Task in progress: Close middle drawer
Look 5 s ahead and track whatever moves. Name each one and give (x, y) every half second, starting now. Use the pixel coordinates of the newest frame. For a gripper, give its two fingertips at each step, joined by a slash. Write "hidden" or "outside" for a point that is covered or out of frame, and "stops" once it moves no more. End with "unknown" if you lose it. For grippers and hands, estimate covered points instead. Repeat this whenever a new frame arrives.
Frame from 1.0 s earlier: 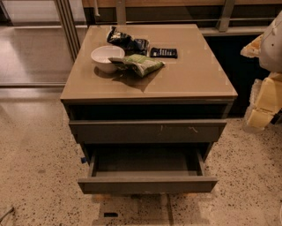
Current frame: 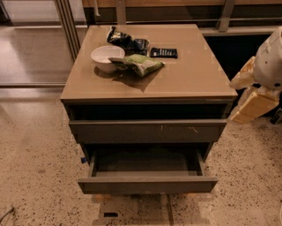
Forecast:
robot gripper: (230, 85)/(229, 120) (211, 129)/(210, 137) (198, 145)/(198, 149) (198, 152)/(198, 156) (193, 169)/(193, 173) (186, 185)/(186, 188) (182, 196)/(182, 199) (180, 199)/(180, 203) (180, 202)/(180, 205) (182, 199)/(182, 203) (180, 193)/(180, 197)

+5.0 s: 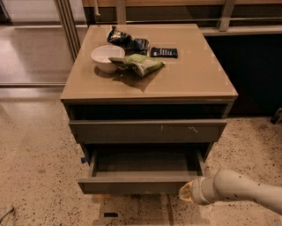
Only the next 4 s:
gray drawer: (147, 166) (147, 164) (147, 161) (147, 157) (146, 153) (146, 150) (146, 147) stops
robot gripper: (180, 193)/(180, 197) (177, 186)/(177, 190) (175, 181)/(175, 185) (174, 177)/(174, 181) (173, 173)/(173, 176) (174, 168)/(174, 171) (175, 163)/(175, 166) (177, 161)/(176, 164) (176, 161)/(175, 164)

